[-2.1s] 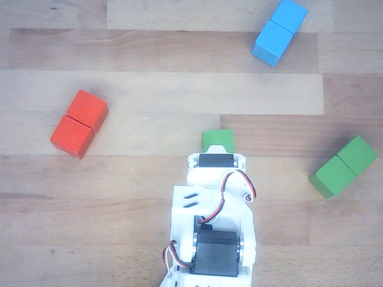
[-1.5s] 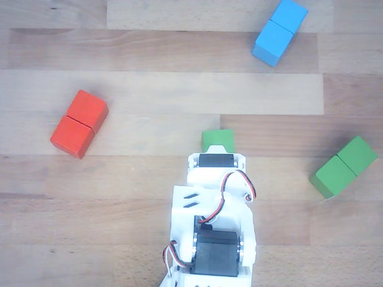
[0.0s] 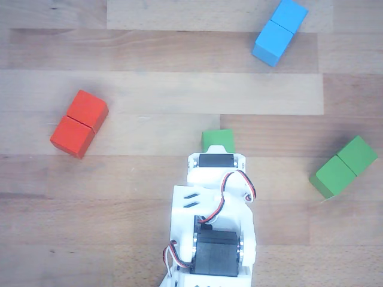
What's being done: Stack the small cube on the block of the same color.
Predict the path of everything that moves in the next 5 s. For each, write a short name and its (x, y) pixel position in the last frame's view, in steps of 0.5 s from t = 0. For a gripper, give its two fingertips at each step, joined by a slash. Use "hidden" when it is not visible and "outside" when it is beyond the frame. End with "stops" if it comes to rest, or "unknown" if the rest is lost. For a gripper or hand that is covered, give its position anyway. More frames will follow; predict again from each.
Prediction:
white robot gripper: (217, 147)/(216, 160) (217, 147)/(216, 160) (217, 146)/(216, 160) (218, 142)/(217, 155) (220, 132)/(219, 145) (221, 128)/(221, 140) (221, 143)/(220, 157) (220, 139)/(219, 163) (222, 126)/(220, 164) (225, 123)/(222, 164) (227, 124)/(223, 165)

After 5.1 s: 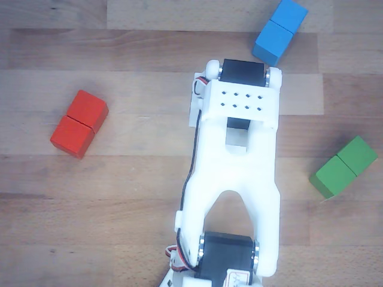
white robot gripper: (227, 124)/(223, 166) (222, 124)/(219, 162) (221, 133)/(219, 160) (221, 133)/(219, 160) (243, 109)/(239, 136) (342, 120)/(325, 142) (373, 134)/(352, 154) (376, 142)/(354, 161) (376, 140)/(352, 163) (377, 133)/(350, 160) (377, 124)/(348, 155)

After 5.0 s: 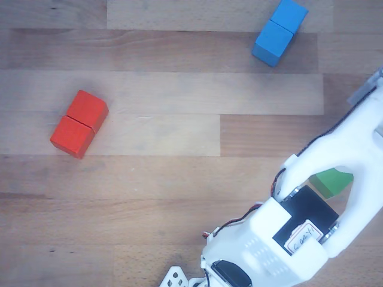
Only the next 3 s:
white robot gripper: (377, 124)/(348, 155) (286, 75)/(275, 111) (236, 80)/(233, 105) (226, 114)/(225, 130) (225, 129)/(224, 143) (224, 138)/(222, 151) (223, 147)/(221, 160)

